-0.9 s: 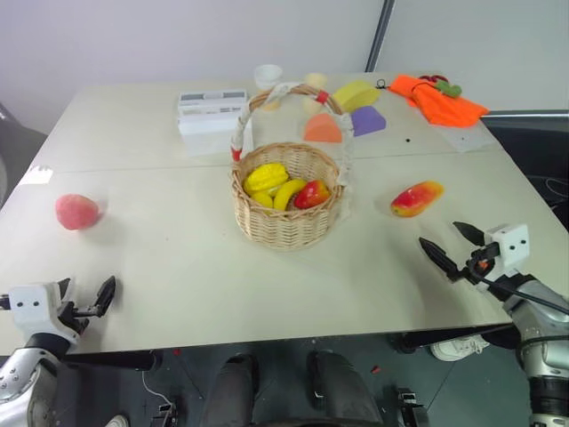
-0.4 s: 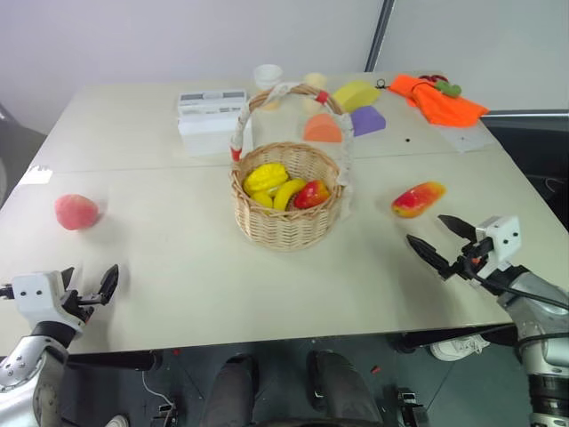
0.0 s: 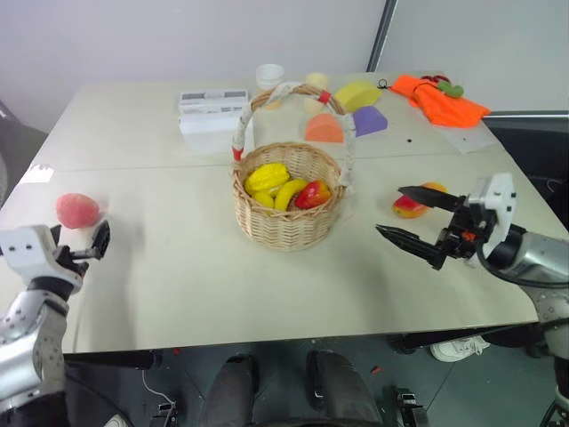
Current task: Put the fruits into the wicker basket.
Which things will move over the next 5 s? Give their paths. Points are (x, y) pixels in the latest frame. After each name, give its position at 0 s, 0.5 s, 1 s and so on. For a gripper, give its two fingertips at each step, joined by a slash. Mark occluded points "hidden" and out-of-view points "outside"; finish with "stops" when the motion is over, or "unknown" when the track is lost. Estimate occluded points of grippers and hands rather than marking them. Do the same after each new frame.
pink peach: (76, 212) (76, 212) (75, 208) (167, 169) (253, 166) (288, 204) (293, 213) stops
red and yellow mango: (417, 198) (417, 198) (417, 198) (417, 198) (417, 198) (417, 198) (416, 197) (417, 195) (421, 174) (311, 173) (291, 177)
left gripper: (60, 224)/(106, 220) (32, 197)/(76, 194) (55, 205)/(98, 203) (160, 159)/(187, 175) (249, 149)/(275, 177) (269, 164)/(291, 199) (268, 166)/(289, 206) (260, 165)/(282, 206) (213, 168)/(237, 202) (195, 176)/(220, 208) (201, 177)/(225, 210)
right gripper: (375, 226)/(397, 189) (302, 269)/(313, 213) (296, 270)/(309, 214) (330, 239)/(346, 190) (353, 216)/(379, 181) (399, 183)/(438, 176) (405, 184)/(442, 186) (405, 193)/(432, 199) (411, 180)/(437, 176) (306, 185)/(322, 161) (287, 172)/(312, 153)

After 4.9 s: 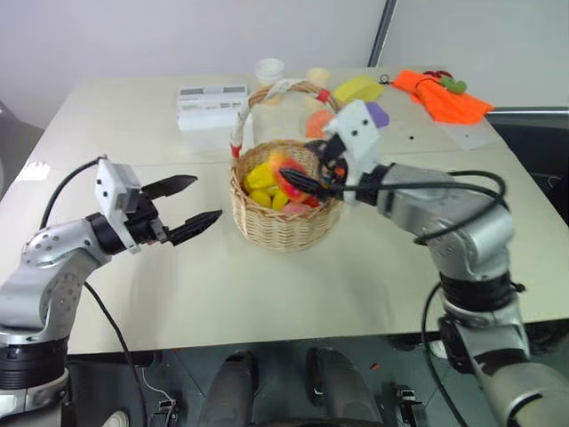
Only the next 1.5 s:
red and yellow mango: (291, 177) (294, 179) (362, 161) (447, 140)
wicker fruit basket: (288, 185) (283, 184) (349, 163) (434, 137)
left gripper: (198, 178)/(223, 211) (210, 175)/(234, 209) (224, 175)/(249, 209) (239, 176)/(264, 210)
right gripper: (278, 170)/(302, 151) (323, 178)/(349, 159) (391, 163)/(412, 147) (465, 142)/(478, 132)

